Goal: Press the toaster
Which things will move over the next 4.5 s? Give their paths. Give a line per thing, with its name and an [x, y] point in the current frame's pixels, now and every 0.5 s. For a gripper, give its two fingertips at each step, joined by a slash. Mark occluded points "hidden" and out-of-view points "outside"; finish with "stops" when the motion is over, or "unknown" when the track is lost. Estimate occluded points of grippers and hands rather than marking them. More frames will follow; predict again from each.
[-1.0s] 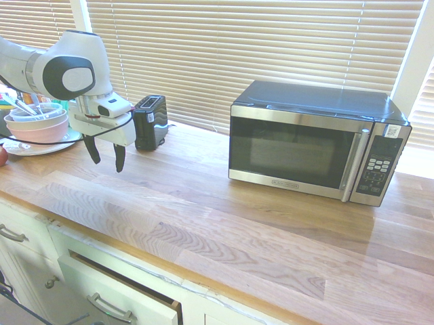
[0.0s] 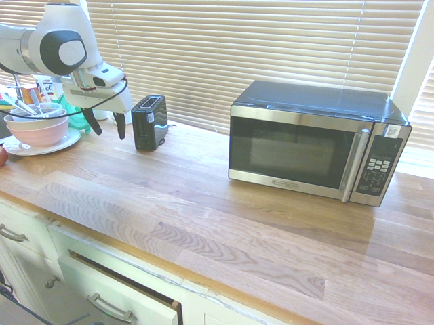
gripper: [123, 136]/[101, 132] [126, 116]/[105, 114] [134, 96]/[114, 96] [148, 95]/[128, 95] [147, 96]/[127, 96] [145, 96]/[132, 95] [145, 104]/[141, 104] [141, 107]/[140, 107] [137, 110]/[137, 110] [140, 120]/[140, 120]

